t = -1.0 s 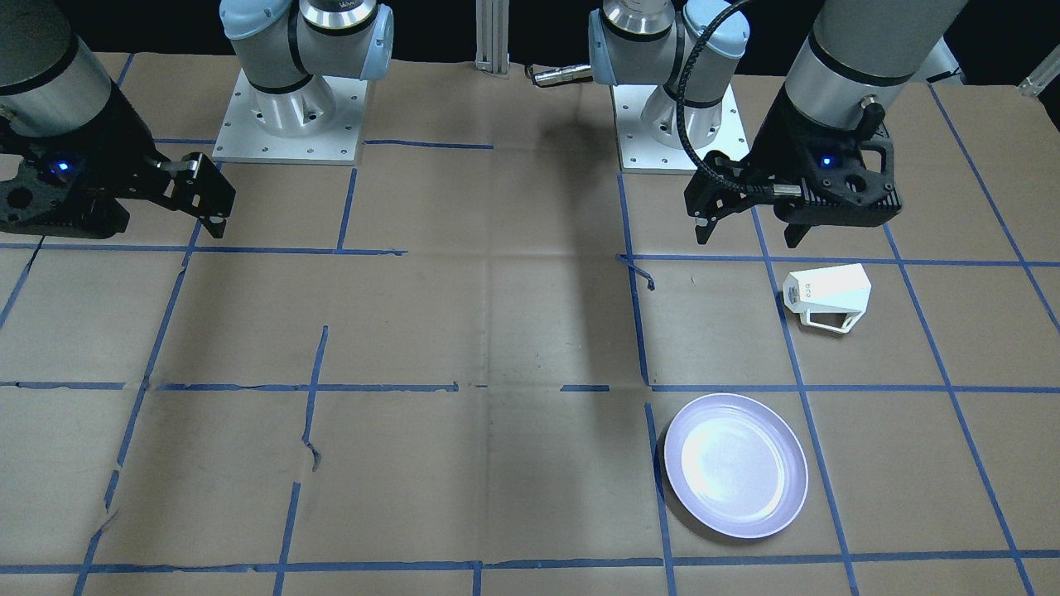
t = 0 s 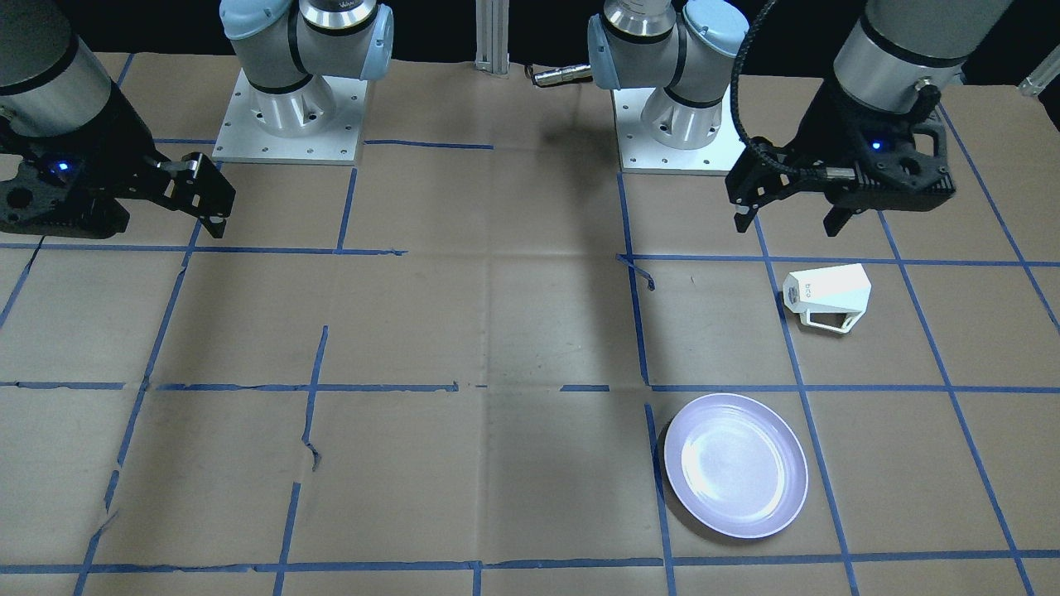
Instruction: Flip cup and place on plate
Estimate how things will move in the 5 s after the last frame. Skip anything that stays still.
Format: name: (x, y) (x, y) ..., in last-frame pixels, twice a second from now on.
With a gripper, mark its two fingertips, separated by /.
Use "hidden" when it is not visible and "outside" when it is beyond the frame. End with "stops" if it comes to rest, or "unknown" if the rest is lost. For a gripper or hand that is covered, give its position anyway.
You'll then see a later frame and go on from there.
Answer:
white faceted cup with handle: (828, 295) (828, 295) (828, 295) (828, 295) (828, 295) (828, 295) (828, 295) (828, 295) (831, 297) (833, 314) (832, 335)
robot's left gripper: (823, 232)/(741, 227) (912, 203)/(833, 185) (1002, 165)/(937, 144) (1006, 178)/(963, 158) (962, 240)/(939, 213) (908, 280)/(901, 251) (860, 287)/(863, 258) (848, 290)/(850, 266) (847, 285)/(847, 282) (865, 285)/(865, 283) (851, 306)/(850, 305)

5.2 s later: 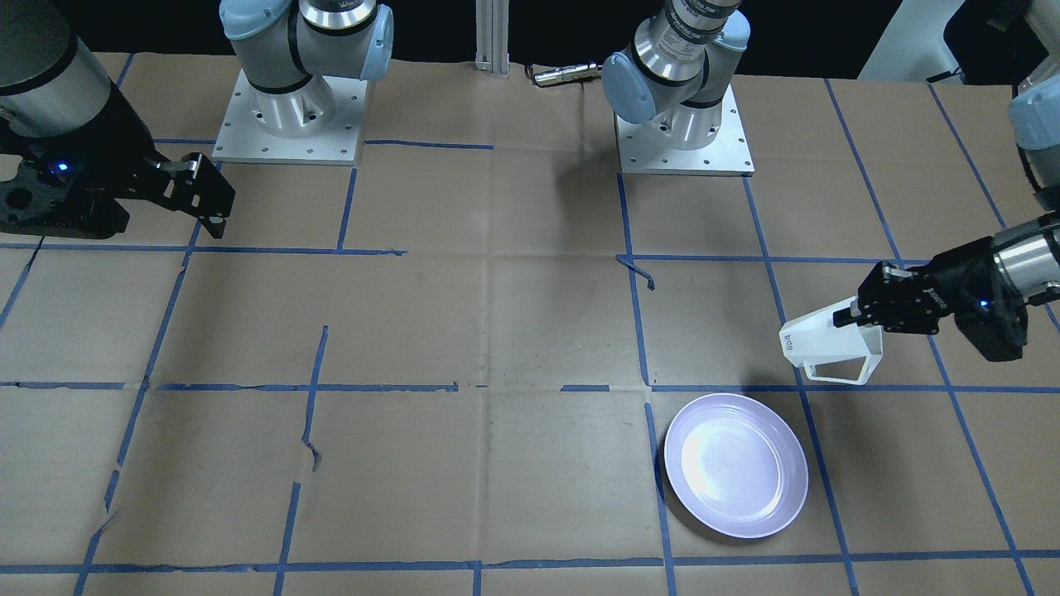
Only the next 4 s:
white faceted cup with handle: (831, 343) (795, 388) (766, 422) (751, 432) stops
robot's left gripper: (835, 323)/(833, 322) (774, 374)/(771, 372) (744, 403)/(741, 401) (731, 414)/(728, 412) (737, 428)/(715, 417) (764, 420)/(701, 392) (776, 346)/(702, 331) (764, 267)/(682, 255) (763, 243)/(681, 232)

